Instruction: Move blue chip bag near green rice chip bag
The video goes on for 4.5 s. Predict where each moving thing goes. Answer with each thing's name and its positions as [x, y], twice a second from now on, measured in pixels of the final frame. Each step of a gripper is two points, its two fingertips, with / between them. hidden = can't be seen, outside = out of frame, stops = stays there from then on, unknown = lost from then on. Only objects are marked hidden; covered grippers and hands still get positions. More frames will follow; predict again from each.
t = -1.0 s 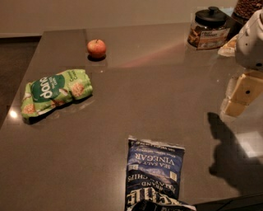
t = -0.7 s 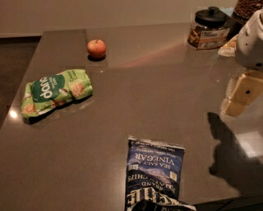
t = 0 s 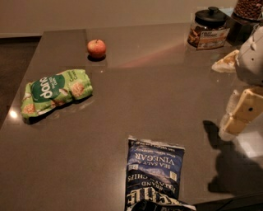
blue chip bag: [155, 178] [155, 178] [155, 178] [155, 178] [155, 178] [150, 156] [145, 134] [136, 110] [120, 84] [111, 78]
robot gripper: [212, 68]/[223, 137] [185, 95]/[203, 185] [160, 115]/[173, 209] [145, 130]/[156, 209] [137, 143]/[150, 209] [134, 127]/[145, 180] [131, 111]/[139, 148] [125, 94]/[130, 118] [111, 73]/[113, 90] [102, 66]/[103, 83]

